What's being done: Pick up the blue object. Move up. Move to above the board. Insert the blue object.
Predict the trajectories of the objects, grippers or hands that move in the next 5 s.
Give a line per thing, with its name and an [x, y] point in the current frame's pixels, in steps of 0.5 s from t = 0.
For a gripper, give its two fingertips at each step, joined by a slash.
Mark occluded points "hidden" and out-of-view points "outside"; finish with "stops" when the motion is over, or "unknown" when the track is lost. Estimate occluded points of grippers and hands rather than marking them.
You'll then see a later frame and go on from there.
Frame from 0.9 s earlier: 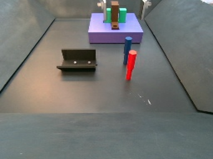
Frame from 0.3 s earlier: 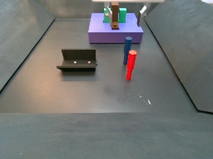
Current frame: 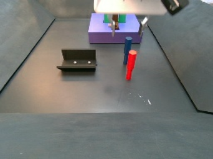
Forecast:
blue peg: [127, 50] [127, 50] [126, 50] [127, 51] [127, 50] [129, 40] [132, 18] hidden hidden hidden hidden
gripper: [113, 34]/[138, 35] [114, 43]/[138, 44] [120, 43]/[131, 43] [121, 44]/[132, 44] [120, 43]/[131, 43] [122, 35]/[134, 34] outside outside outside outside outside

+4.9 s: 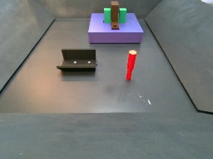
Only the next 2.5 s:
gripper: outside outside outside outside outside [110, 0]/[118, 1]

